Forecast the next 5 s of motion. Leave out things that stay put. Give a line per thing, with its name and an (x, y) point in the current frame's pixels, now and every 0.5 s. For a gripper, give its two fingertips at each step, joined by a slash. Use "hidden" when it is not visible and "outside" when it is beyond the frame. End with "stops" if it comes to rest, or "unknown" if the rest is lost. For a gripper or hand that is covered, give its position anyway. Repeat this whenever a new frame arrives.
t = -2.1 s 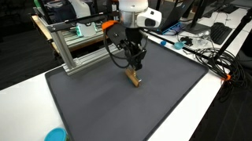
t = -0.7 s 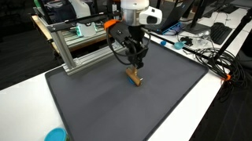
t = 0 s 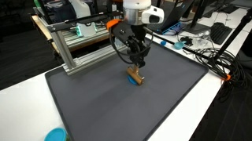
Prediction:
wooden roller: (135, 74) (139, 72) (143, 71) (142, 71) (140, 71) (139, 70) (137, 70) (136, 71) (135, 73) (134, 73) (133, 73)
gripper: (139, 62)/(134, 57) (142, 60)/(136, 56) (145, 60)/(140, 55) (145, 60)/(140, 55) (140, 59)/(136, 54) (143, 54)/(139, 49) (139, 58)/(136, 52) (141, 59)/(137, 53) (141, 61)/(137, 55) (139, 61)/(136, 56) (139, 62)/(136, 56)

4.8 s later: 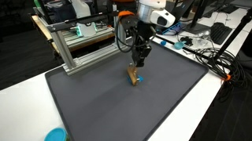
wooden roller: (133, 73) (132, 74) (131, 75) (130, 75) (130, 72) (138, 56) (139, 39) (130, 30) (119, 29) (113, 28) (110, 28)
gripper: (139, 62)/(136, 56) (138, 62)/(136, 56) (138, 62)/(136, 57) (136, 63)/(135, 57) (133, 63)/(133, 58) (136, 51)/(138, 46) (135, 17)/(140, 13) (125, 9)/(131, 6) (112, 9)/(120, 8) (108, 9)/(115, 7) (105, 11)/(112, 10)

